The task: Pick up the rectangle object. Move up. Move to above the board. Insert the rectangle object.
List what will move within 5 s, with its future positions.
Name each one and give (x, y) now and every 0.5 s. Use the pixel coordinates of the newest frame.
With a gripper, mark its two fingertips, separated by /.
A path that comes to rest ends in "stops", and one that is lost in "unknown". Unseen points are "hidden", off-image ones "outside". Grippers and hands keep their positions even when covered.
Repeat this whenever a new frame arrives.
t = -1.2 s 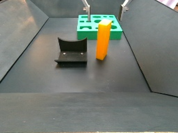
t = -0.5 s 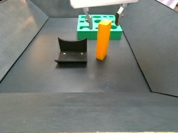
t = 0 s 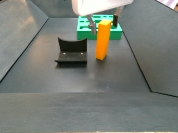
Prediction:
orange rectangular block: (103, 39) (103, 39) (105, 39) (104, 38) (103, 36) (104, 27) (101, 16) (100, 9) (100, 5) hidden hidden
gripper: (95, 33)/(113, 27) (99, 39)/(112, 30) (102, 35)/(107, 32) (102, 35)/(107, 31) (99, 33)/(105, 30) (100, 23)/(106, 19) (98, 5)/(104, 3) outside outside outside outside

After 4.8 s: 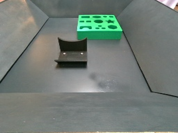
orange rectangular block: hidden hidden (92, 4) (89, 6) (87, 6) (86, 6) (84, 6) (84, 7) (85, 7) (85, 7) (86, 8)

